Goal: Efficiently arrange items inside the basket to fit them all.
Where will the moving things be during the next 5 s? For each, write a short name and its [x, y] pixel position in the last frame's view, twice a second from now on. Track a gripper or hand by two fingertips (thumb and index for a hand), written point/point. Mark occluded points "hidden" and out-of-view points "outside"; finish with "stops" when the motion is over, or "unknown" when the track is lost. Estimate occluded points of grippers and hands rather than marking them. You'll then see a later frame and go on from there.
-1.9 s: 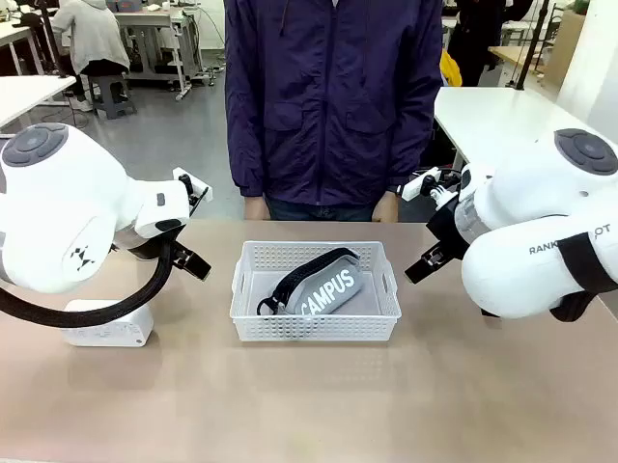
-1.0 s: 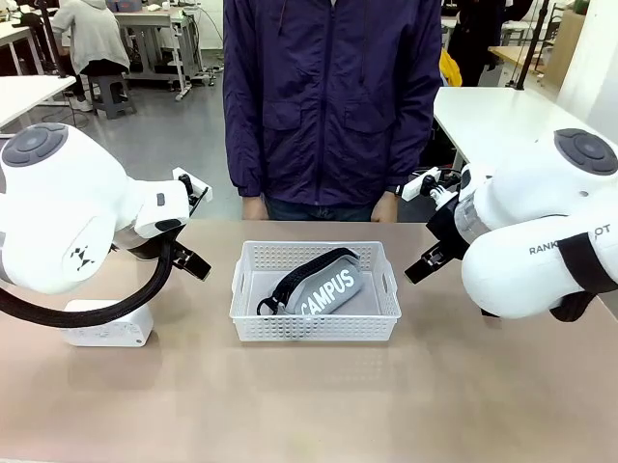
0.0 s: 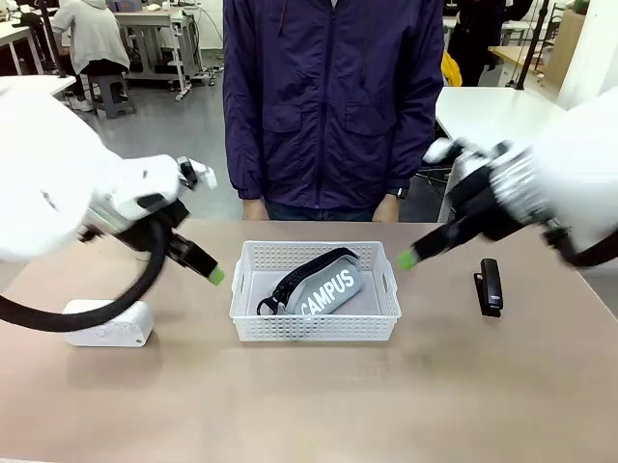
grey CAMPUS pencil pouch: [318, 285] [318, 285] [318, 285] [334, 281] [350, 277] [353, 280] [357, 283] stops
hand on the left: [267, 230]/[259, 242] [284, 194]/[276, 201] [303, 259]/[271, 276] [333, 265]/[305, 291] [341, 241]/[328, 270] [309, 232]/[298, 254] [276, 224]/[268, 238] [245, 227]/[238, 241] [240, 228]/[232, 241] [244, 226]/[236, 240] [256, 225]/[248, 238]
hand on the right: [373, 225]/[381, 238] [358, 194]/[357, 204] [338, 231]/[341, 250] [335, 232]/[344, 253] [345, 219]/[358, 238] [358, 221]/[368, 238] [370, 223]/[378, 237] [353, 221]/[359, 235] [348, 221]/[355, 234] [350, 221]/[356, 235] [360, 222]/[367, 236]
robot's left gripper: [218, 284]/[188, 265] [86, 158]/[83, 170] outside outside outside outside [61, 242]/[30, 253] [94, 306]/[51, 293] [101, 302]/[60, 291] [104, 302]/[67, 286] [135, 285]/[134, 247]
robot's right gripper: [423, 261]/[394, 276] [582, 217]/[571, 183] outside outside outside stops

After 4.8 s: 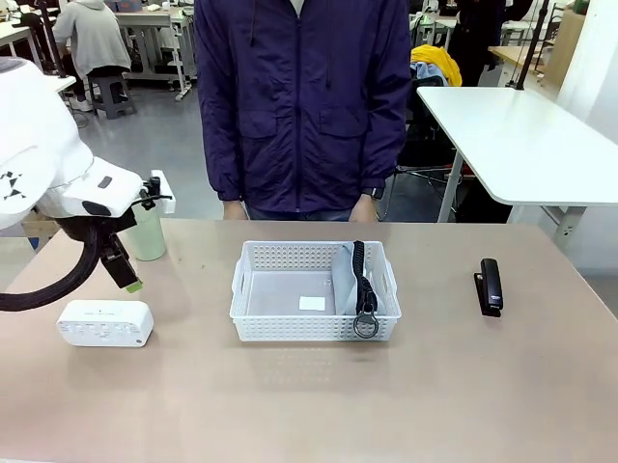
white power strip: [105, 323] [105, 323] [105, 323] [105, 323] [105, 323] [105, 323] [105, 323] [106, 322] [109, 319] [102, 289] [100, 249]
hand on the left: [247, 225]/[239, 238] [270, 225]/[262, 238] [287, 224]/[279, 238] [282, 224]/[274, 238] [275, 226]/[267, 239] stops
hand on the right: [351, 222]/[357, 235] [375, 222]/[381, 236] [395, 223]/[401, 237] [392, 224]/[398, 238] [385, 225]/[392, 238] [382, 225]/[388, 239] stops
robot's left gripper: [132, 289]/[115, 257] [130, 302]/[154, 262] [118, 321]/[152, 282] [102, 326]/[136, 288] [87, 328]/[118, 290] [93, 327]/[121, 291] [92, 347]/[120, 312] [94, 352]/[120, 320] [98, 344]/[117, 320] [112, 322]/[128, 297] [60, 279]/[80, 246]

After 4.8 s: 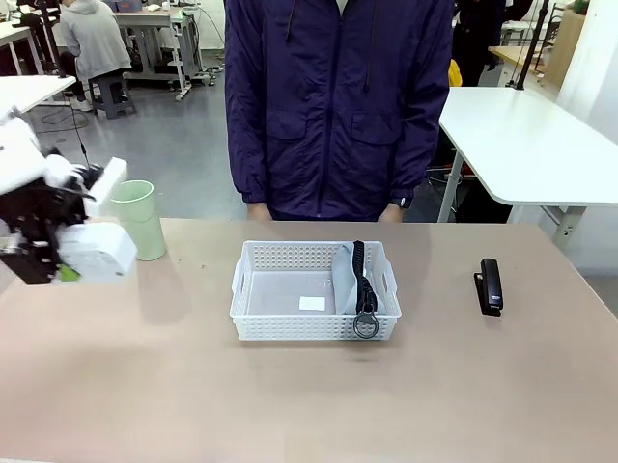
white power strip: [85, 252] [122, 246] [160, 241] [248, 220] [298, 249] [293, 272] [284, 278] [282, 284] stops
hand on the left: [271, 227]/[265, 240] [271, 227]/[264, 240] [271, 227]/[264, 240] [270, 227]/[264, 240] [270, 227]/[264, 240] [270, 227]/[264, 240] [270, 227]/[264, 240] [270, 227]/[264, 240] [270, 227]/[264, 240] [273, 222]/[267, 235] [283, 207]/[279, 219]
hand on the right: [378, 225]/[384, 238] [377, 224]/[384, 238] [377, 224]/[384, 237] [377, 224]/[383, 237] [378, 225]/[384, 238] [378, 225]/[384, 238] [378, 225]/[384, 238] [378, 225]/[384, 238] [377, 225]/[384, 238] [370, 222]/[377, 234] [349, 205]/[350, 218]
robot's left gripper: [83, 285]/[101, 255] [65, 284]/[85, 251] [96, 283]/[114, 252] [248, 244]/[247, 222] [302, 266]/[296, 249] [299, 289]/[291, 274] [285, 297]/[279, 283] [283, 297]/[280, 282] [285, 297]/[281, 281] [290, 271]/[285, 250] [228, 195]/[216, 164]

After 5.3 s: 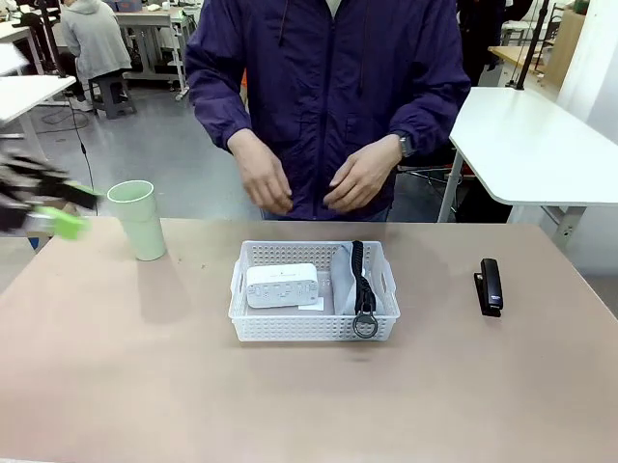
white power strip: [282, 286] [284, 290] [287, 307] [289, 314] stops
hand on the left: [290, 194]/[290, 207] [286, 261]/[286, 279] [287, 283]/[286, 309] [292, 282]/[288, 309] [288, 200]/[287, 215] [255, 214]/[249, 226] [247, 224]/[239, 235] [247, 225]/[239, 237] [247, 226]/[239, 238] [259, 227]/[252, 239] [269, 227]/[263, 240]
hand on the right: [331, 185]/[324, 202] [305, 258]/[298, 276] [303, 283]/[300, 308] [302, 282]/[302, 308] [330, 204]/[324, 217] [356, 215]/[359, 226] [360, 222]/[367, 235] [360, 222]/[367, 235] [360, 222]/[367, 235] [372, 223]/[379, 236] [383, 224]/[390, 237]
robot's left gripper: [104, 232]/[115, 203] outside outside outside stops
robot's right gripper: outside outside outside outside outside outside [606, 238]/[569, 199] [534, 297]/[481, 279] [540, 281]/[490, 264] [544, 285]/[492, 270] [509, 298]/[464, 290]

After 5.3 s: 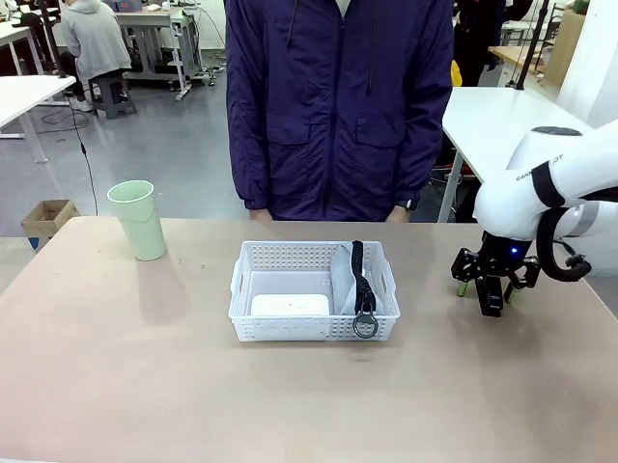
black stapler: [490, 287] [490, 287] [490, 287] [491, 287] [458, 264] [385, 240] [327, 255] [305, 268] [310, 279] [307, 278] [297, 276]
robot's right gripper: [506, 300]/[462, 293] [504, 302]/[464, 295] [499, 296]/[473, 291] [495, 295]/[478, 291] [483, 261]/[465, 261] [397, 237]/[380, 244] [329, 251]/[314, 258] [299, 273]/[286, 281] [310, 280]/[302, 290] [308, 282]/[301, 291] [295, 276]/[288, 284]

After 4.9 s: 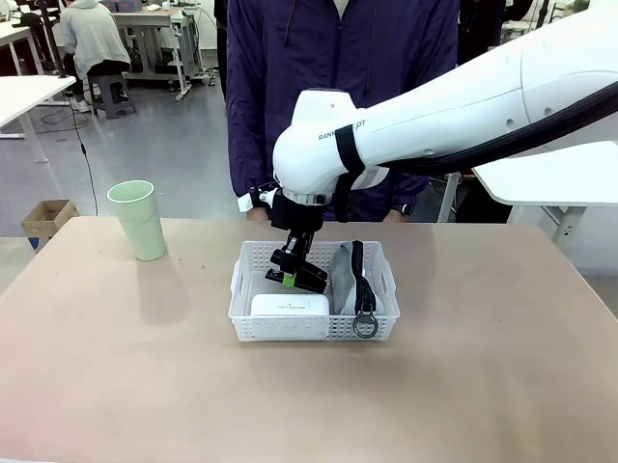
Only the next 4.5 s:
black stapler: [297, 276] [295, 275] [298, 282] [298, 278] [298, 276] [298, 276] [298, 276] [295, 280] [293, 285] [291, 291]
hand on the left: [268, 228]/[262, 241] [268, 228]/[262, 241] [269, 228]/[263, 241] [270, 228]/[264, 241] [270, 226]/[264, 240] [273, 223]/[266, 236] [291, 196]/[292, 209] [283, 250]/[280, 267] [280, 246]/[276, 263] [278, 229]/[274, 243]
hand on the right: [383, 225]/[390, 238] [383, 225]/[390, 238] [382, 225]/[389, 238] [382, 225]/[389, 238] [380, 224]/[387, 238] [366, 221]/[372, 233] [332, 186]/[328, 198] [308, 252]/[303, 270] [304, 250]/[301, 267] [306, 231]/[303, 246]
robot's right gripper: [297, 278]/[290, 286] [294, 276]/[287, 283] [300, 274]/[288, 287] [304, 274]/[289, 293] [310, 247]/[295, 267] [370, 219]/[346, 221] [516, 215]/[498, 188] [615, 255]/outside stops

